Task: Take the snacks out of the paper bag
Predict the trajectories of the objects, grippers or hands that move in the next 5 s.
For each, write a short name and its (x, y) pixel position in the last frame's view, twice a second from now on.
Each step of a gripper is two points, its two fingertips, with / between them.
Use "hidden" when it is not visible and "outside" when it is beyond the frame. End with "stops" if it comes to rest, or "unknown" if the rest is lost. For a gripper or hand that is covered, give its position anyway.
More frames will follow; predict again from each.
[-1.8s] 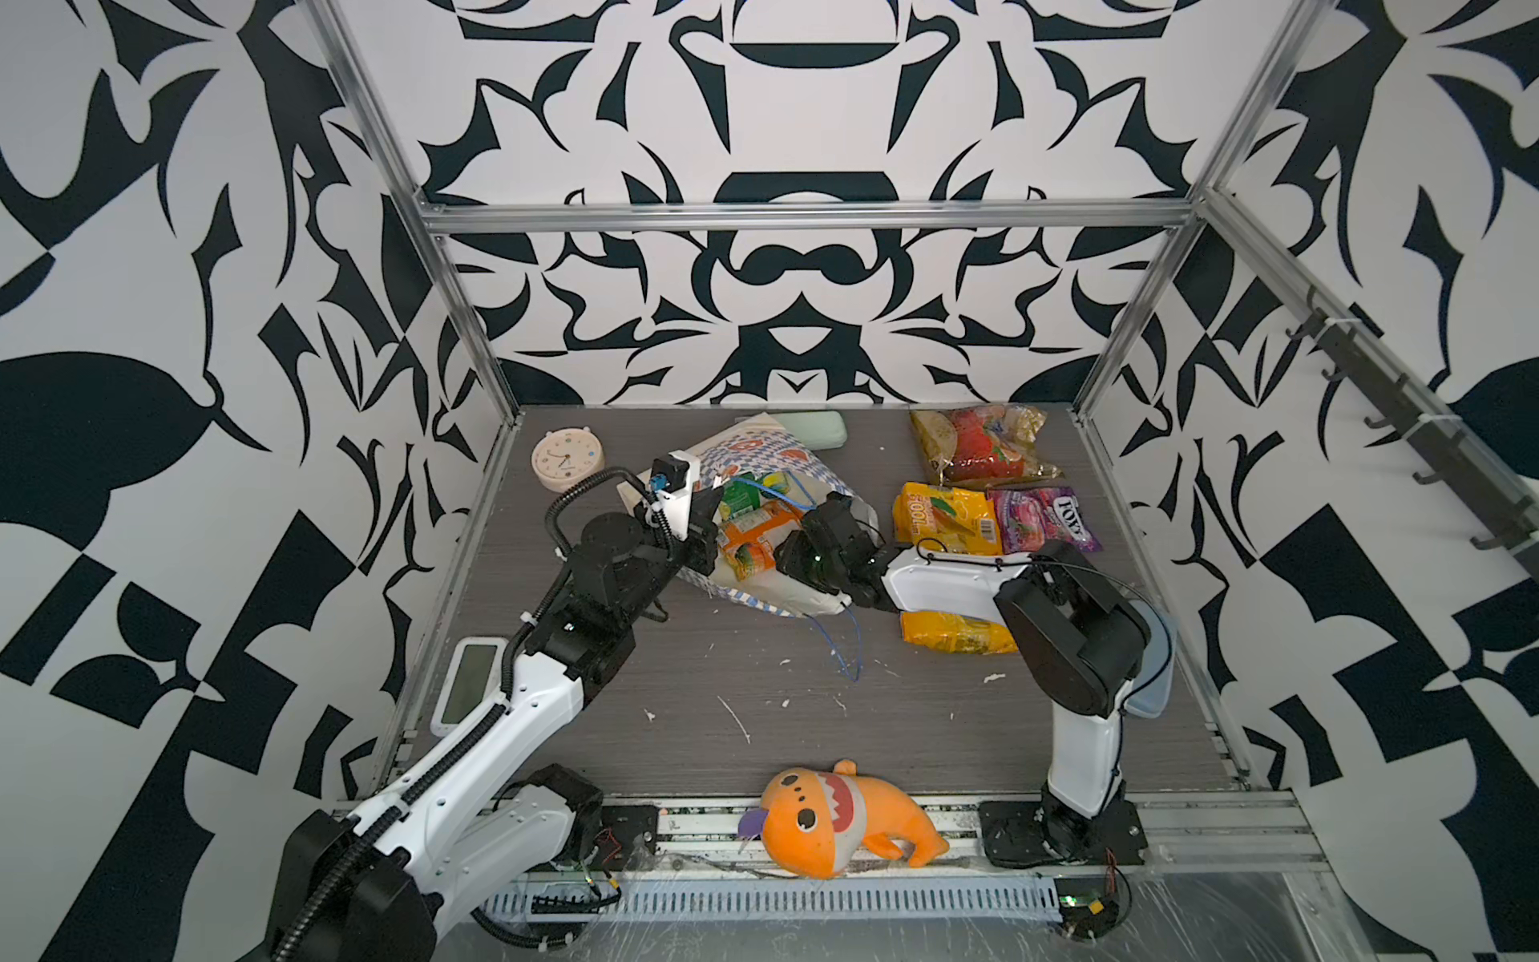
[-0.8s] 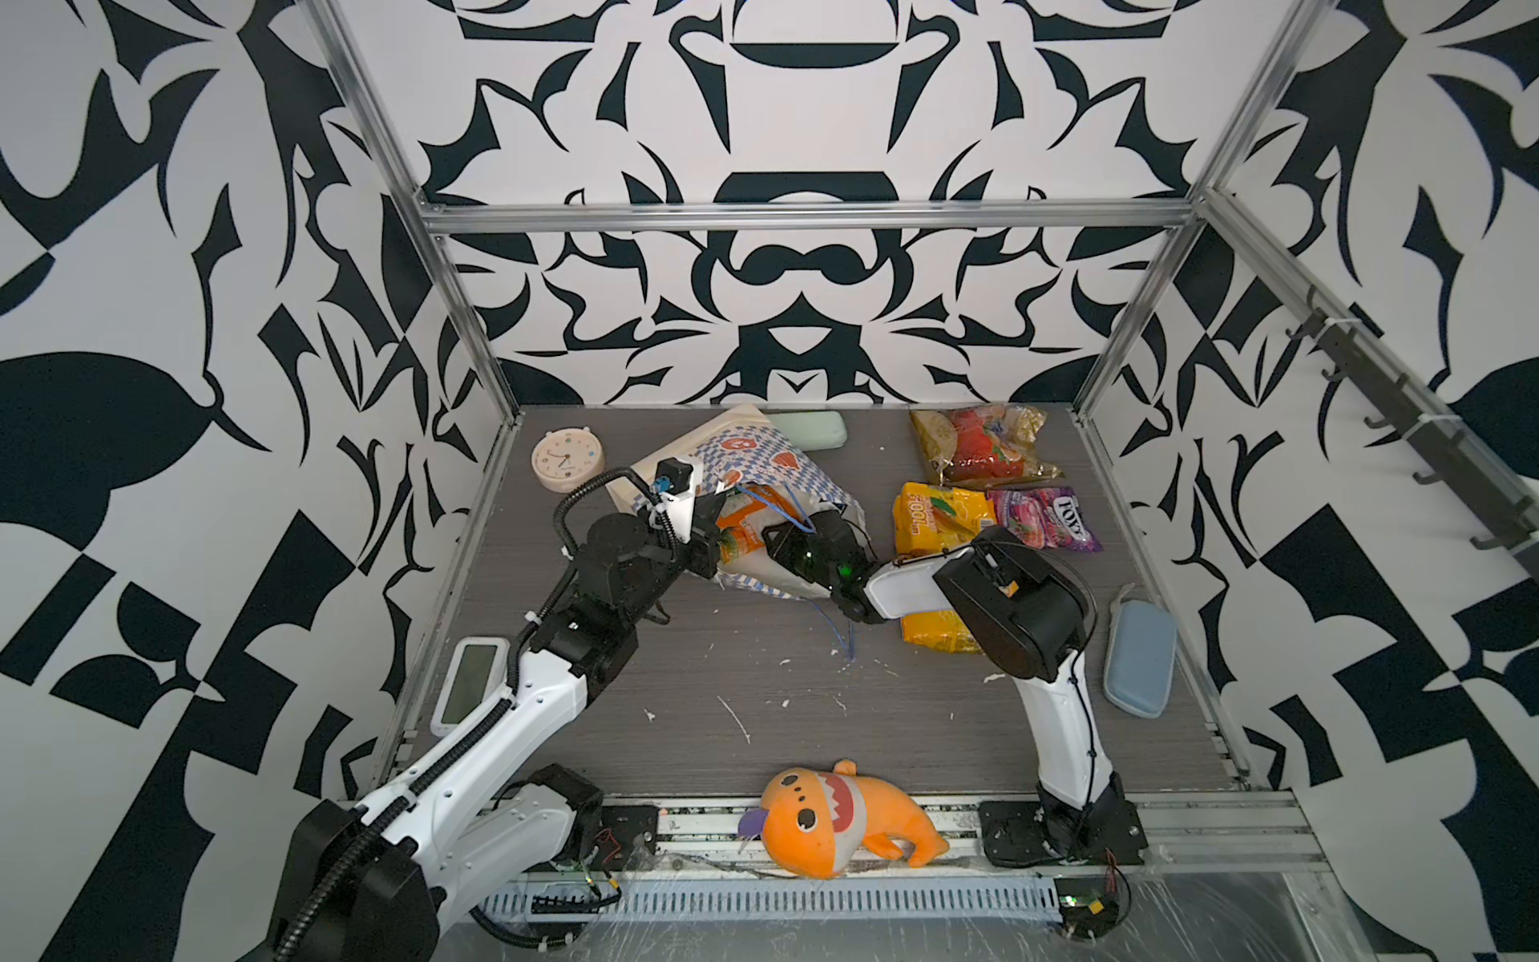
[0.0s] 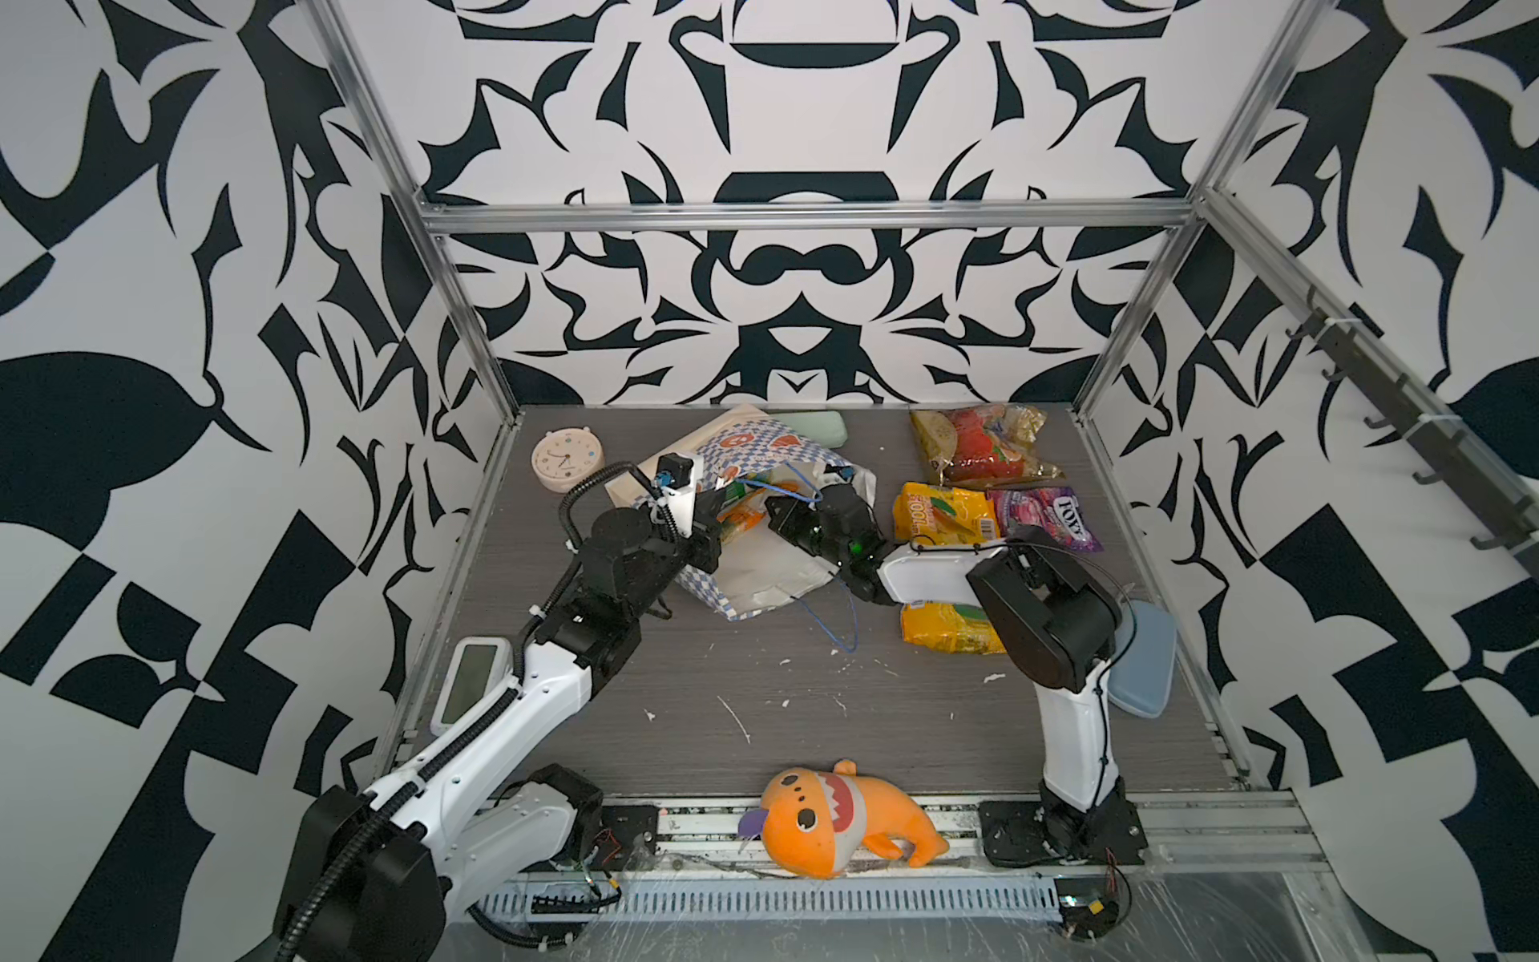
orange candy packet: (753, 515) (757, 522) (759, 524) (759, 522) (757, 519) (755, 515) (754, 510) (753, 505) (755, 498) (769, 503) (793, 501)
robot's right gripper: (769, 504)/(770, 504) (773, 518)/(781, 523) (771, 534)/(785, 543) (763, 518)/(777, 531) (763, 520)/(769, 526) (768, 515)/(769, 515) (769, 506)/(769, 506) (764, 497)/(764, 497) (766, 484)/(766, 484) (783, 489)/(783, 489) (795, 488)/(795, 488)

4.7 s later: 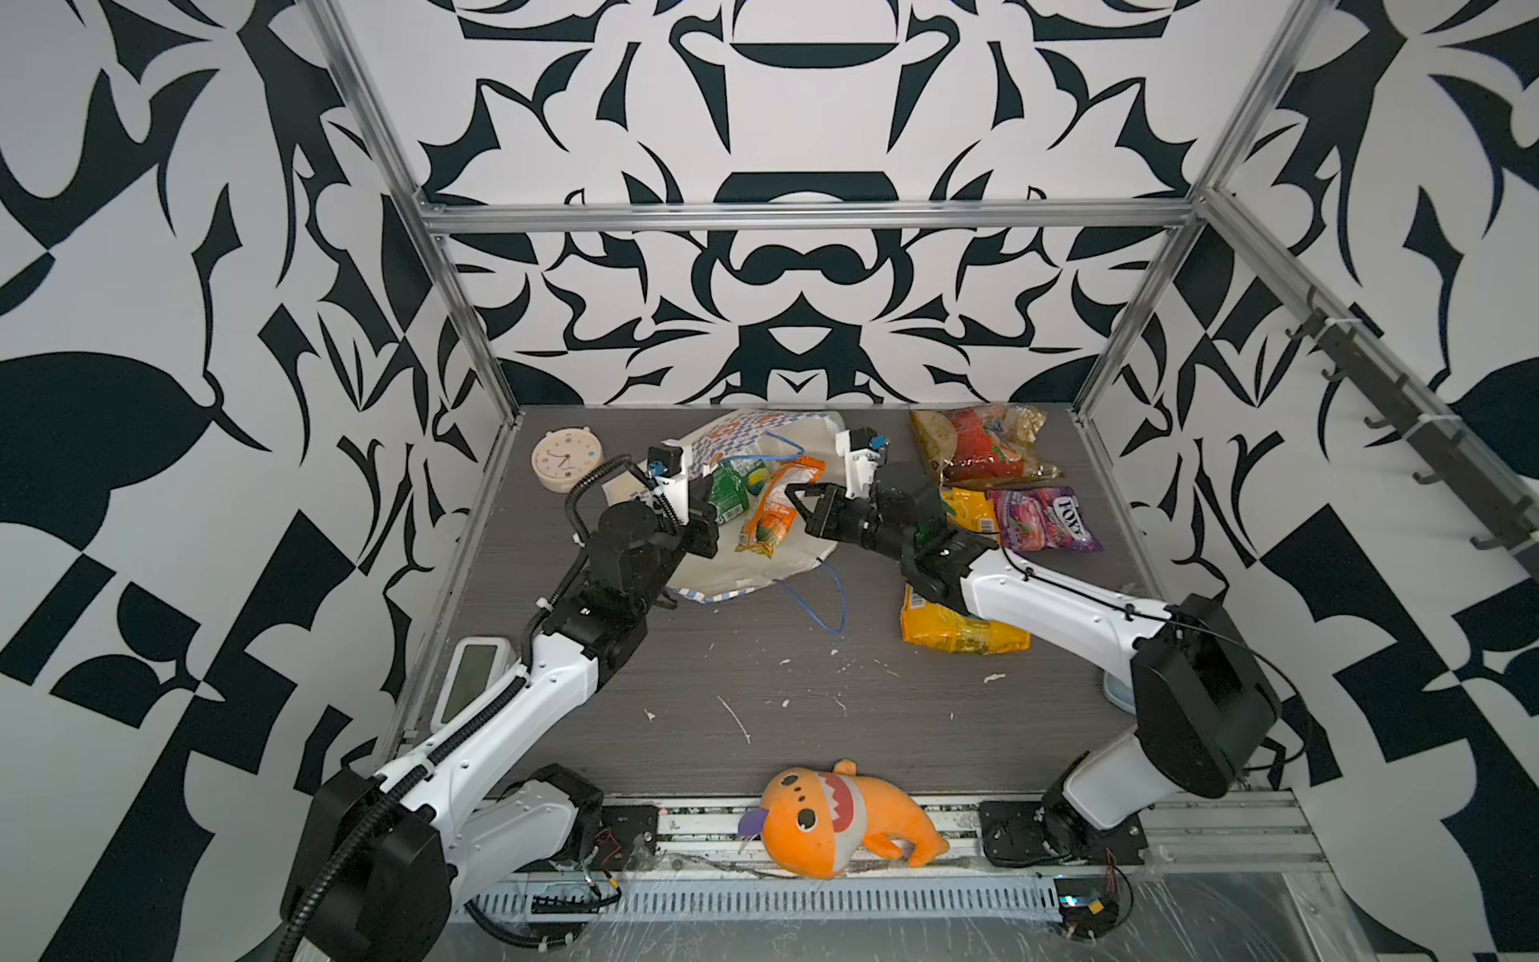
checkered paper bag: (741, 498) (741, 496) (738, 495) (732, 493) (726, 491) (726, 491) (717, 493) stops
orange candy packet: (779, 505) (802, 499) (813, 513) (807, 559) (801, 604) (801, 601) (777, 599) (769, 599) (753, 606) (755, 604) (782, 572)
robot's right gripper: (788, 496)/(789, 496) (804, 477)/(805, 477) (826, 470)/(827, 471) (843, 505)/(851, 505) (834, 607)/(862, 606) (826, 594)/(856, 600) (818, 574)/(818, 575) (800, 559)/(806, 563) (782, 581)/(790, 586) (789, 574)/(789, 574) (793, 530)/(794, 531)

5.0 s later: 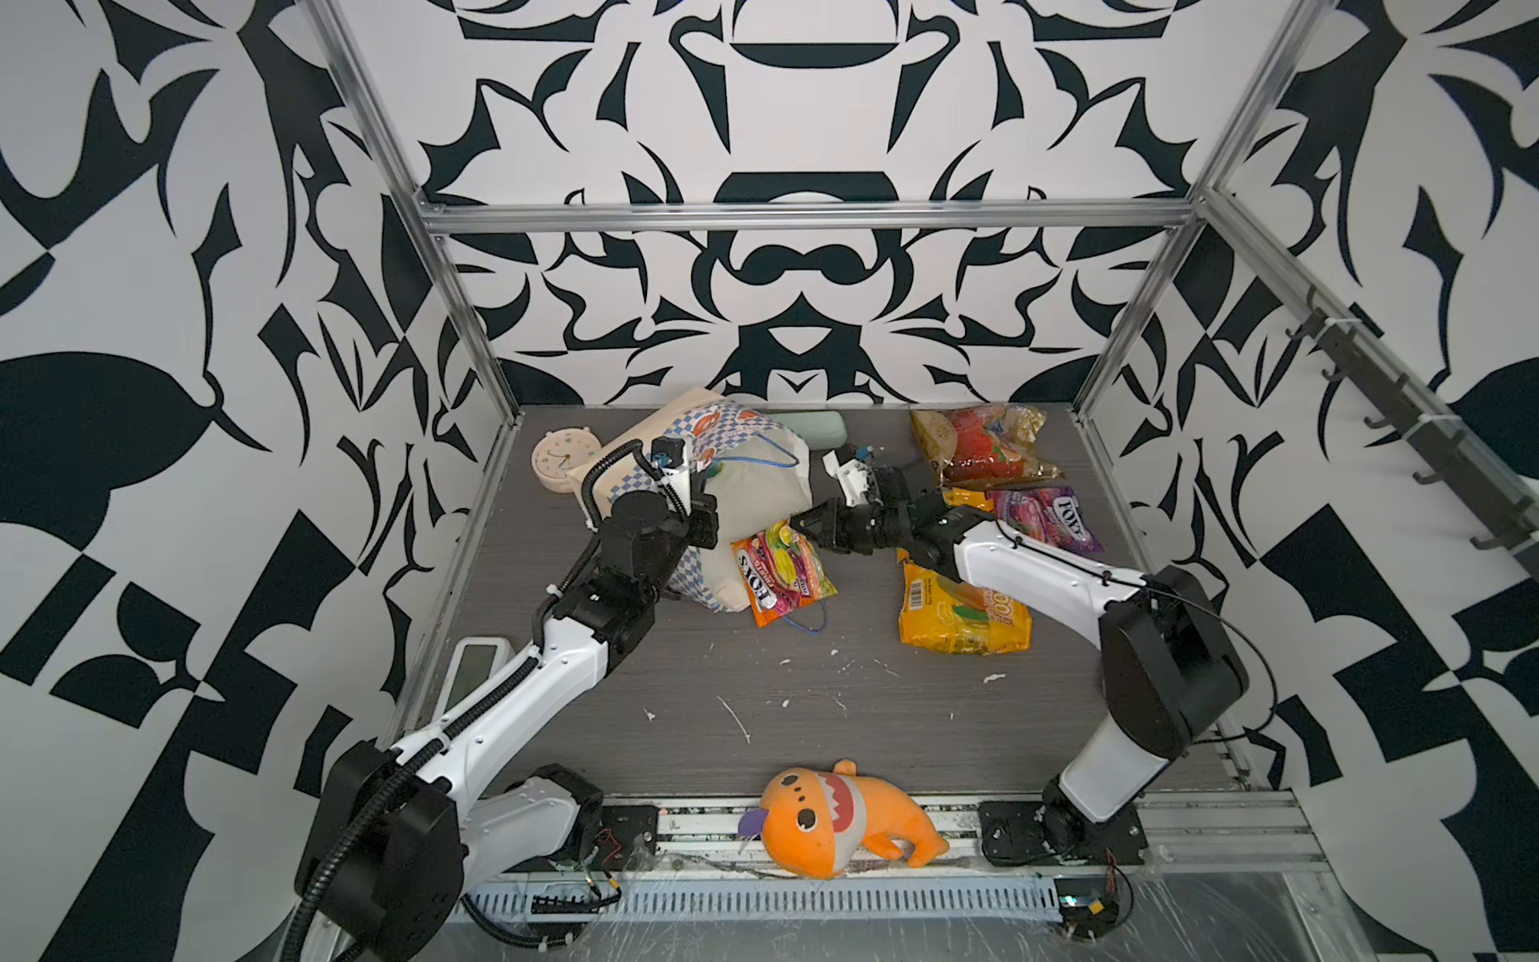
orange candy packet: (782, 572) (806, 563) (822, 539) (858, 560) (850, 563) (842, 566) (837, 565) (834, 522) (840, 506) stops
robot's left gripper: (703, 474)/(704, 474) (700, 473)/(701, 473) (698, 473)/(699, 473) (699, 473)/(700, 473) (698, 472)/(698, 472) (666, 464)/(667, 464) (655, 471)/(655, 471) (660, 473)/(661, 473) (667, 476)/(667, 476) (684, 480)/(685, 480) (697, 483)/(698, 483)
robot's right gripper: (793, 531)/(794, 531) (814, 522)/(815, 522) (841, 499)/(842, 499) (882, 506)/(882, 506) (859, 545)/(877, 543) (829, 604)/(845, 598) (836, 612)/(854, 607) (836, 559)/(853, 555) (842, 499)/(861, 497) (725, 534)/(743, 535) (695, 506)/(718, 510)

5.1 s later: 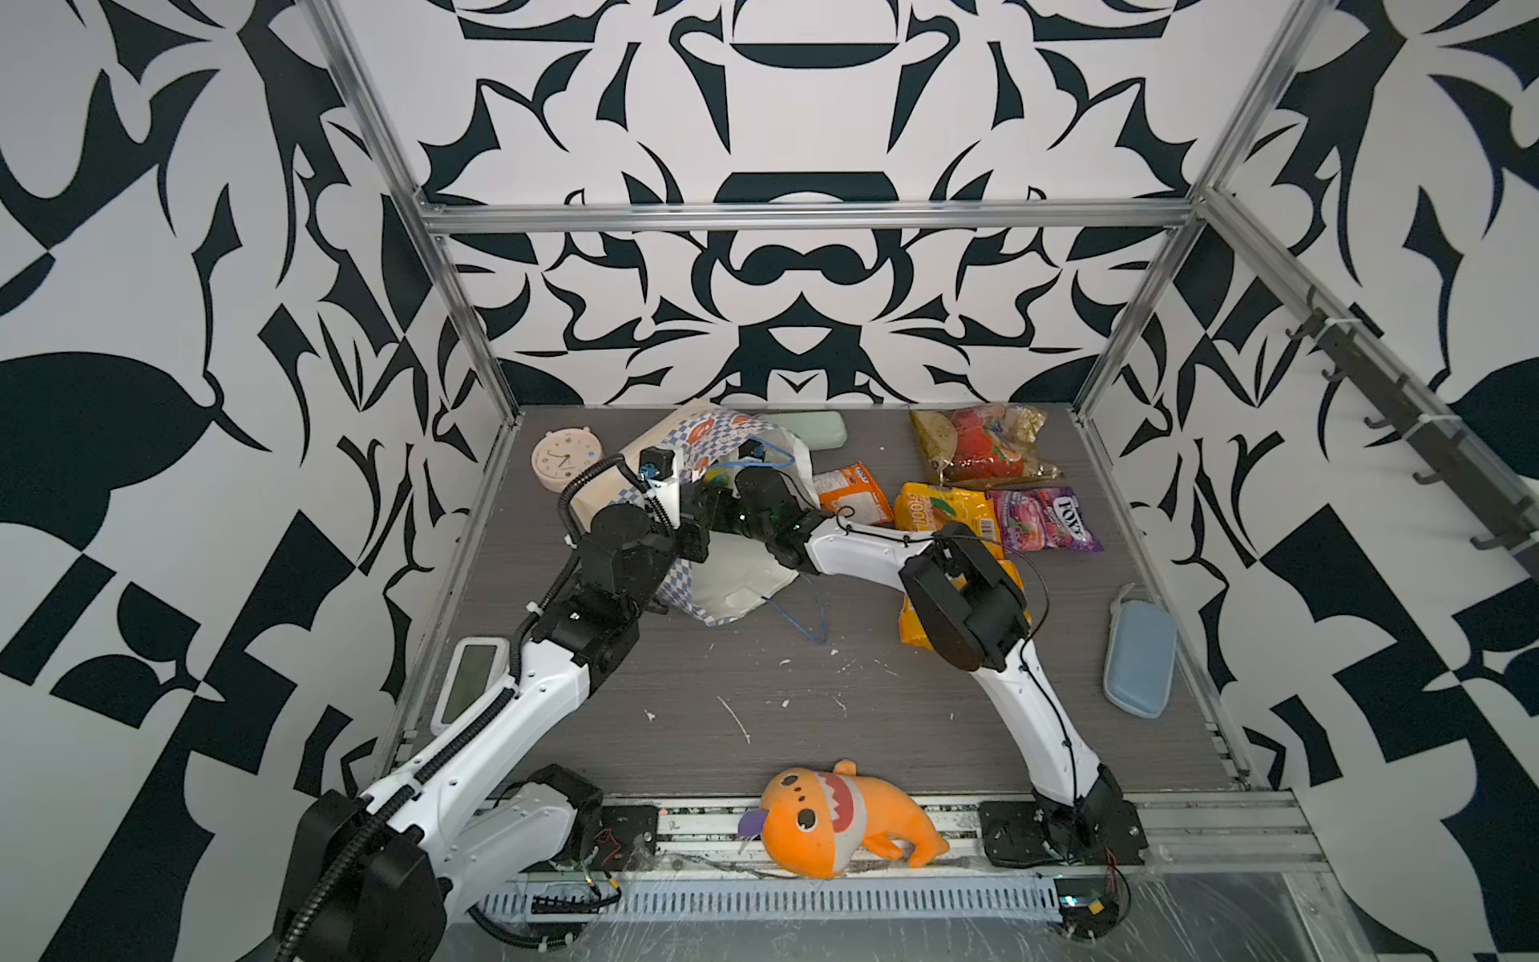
robot's right gripper: (693, 498)/(716, 502) (705, 493)/(724, 497) (715, 487)/(715, 487) (720, 481)/(721, 481) (722, 471)/(754, 474) (688, 471)/(704, 473) (691, 478)/(691, 478) (684, 470)/(700, 469) (665, 524)/(699, 510) (655, 512)/(693, 496) (684, 494)/(714, 484)

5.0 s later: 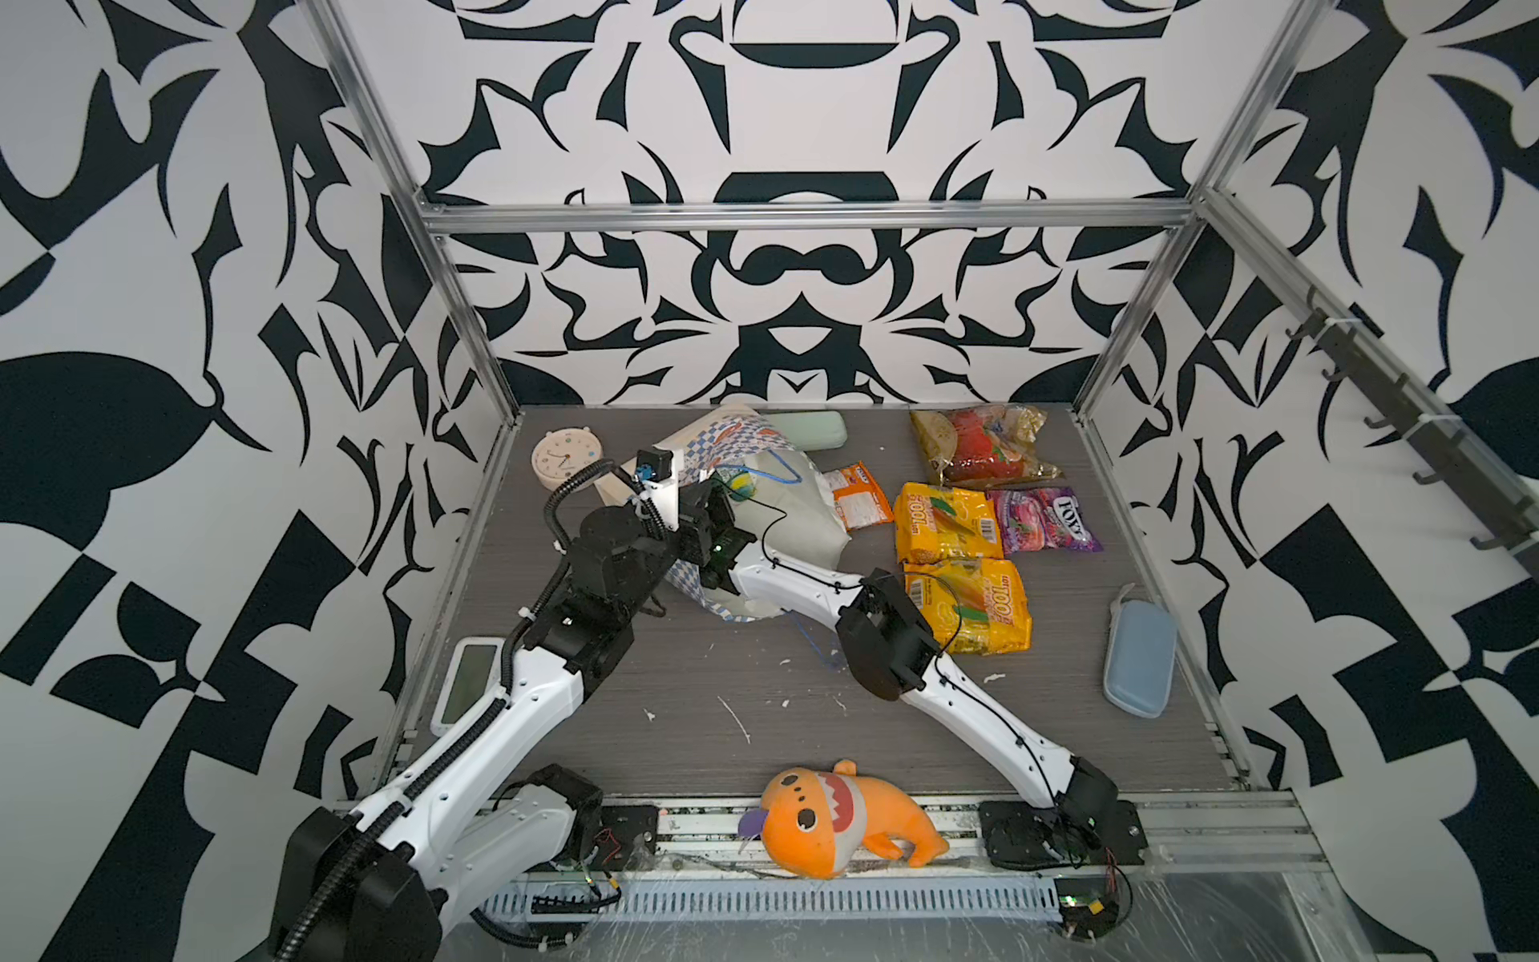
checkered paper bag: (738, 507) (745, 513) (733, 514) (721, 507) (713, 499) (697, 477) (689, 461) (676, 460) (656, 466) stops
green candy packet: (731, 488) (748, 489) (730, 490) (720, 493) (719, 503) (767, 478) (855, 443) (899, 452) (903, 492) (882, 528) (855, 563)
robot's left gripper: (709, 484)/(710, 484) (710, 486)/(711, 486) (708, 485)/(709, 485) (696, 483)/(697, 483) (679, 468)/(680, 468) (658, 435)/(659, 435) (639, 411)/(640, 410) (597, 426)/(597, 425) (579, 473)/(580, 473) (605, 464)/(606, 464) (634, 471)/(635, 470)
robot's right gripper: (684, 494)/(714, 484) (732, 479)/(738, 477) (735, 490)/(736, 489) (712, 505)/(712, 505) (724, 519)/(725, 519) (771, 503)/(771, 502) (875, 455)/(876, 454) (952, 432)/(953, 432) (918, 487)/(918, 487) (866, 560)/(867, 560) (851, 579)/(852, 579)

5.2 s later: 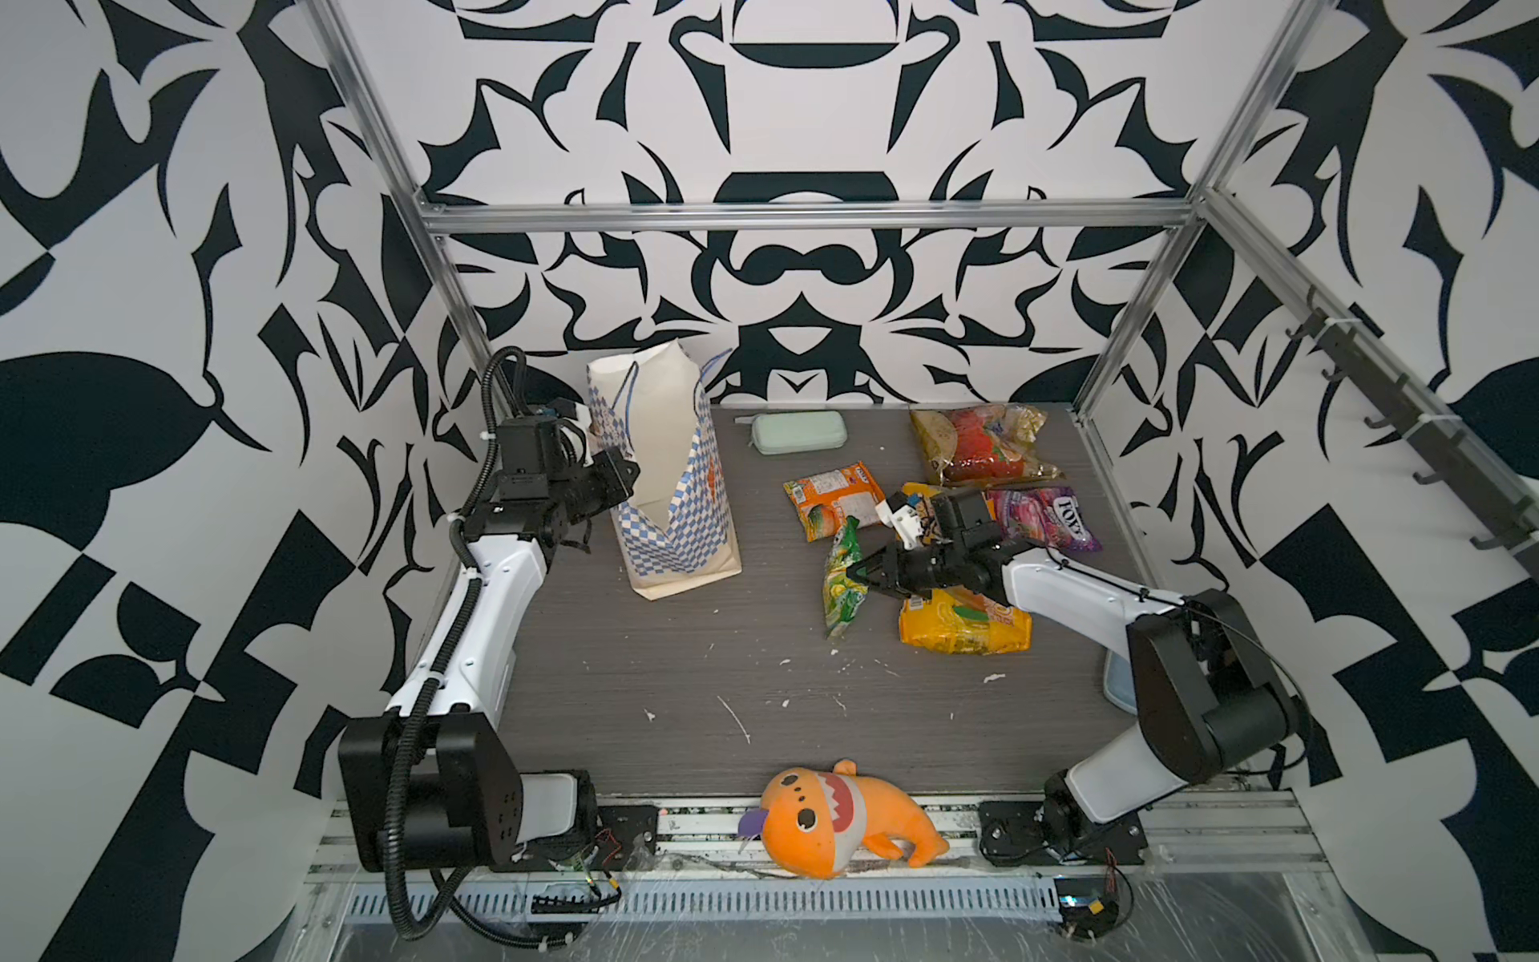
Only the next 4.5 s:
robot's left gripper: (637, 470)/(638, 469) (587, 475)/(640, 449) (580, 468)/(634, 443) (571, 471)/(627, 443) (496, 429)/(544, 400) (519, 522)/(533, 497) (590, 475)/(607, 455) (613, 459)/(635, 439) (494, 528)/(548, 489) (497, 576)/(560, 546)
robot's right gripper: (851, 581)/(851, 581) (845, 581)/(845, 581) (844, 581)/(851, 583) (868, 576)/(880, 579) (878, 549)/(897, 552) (907, 508)/(929, 507) (937, 514)/(966, 514) (971, 524)/(1011, 530) (1005, 524)/(1062, 533) (1011, 551)/(1068, 560)

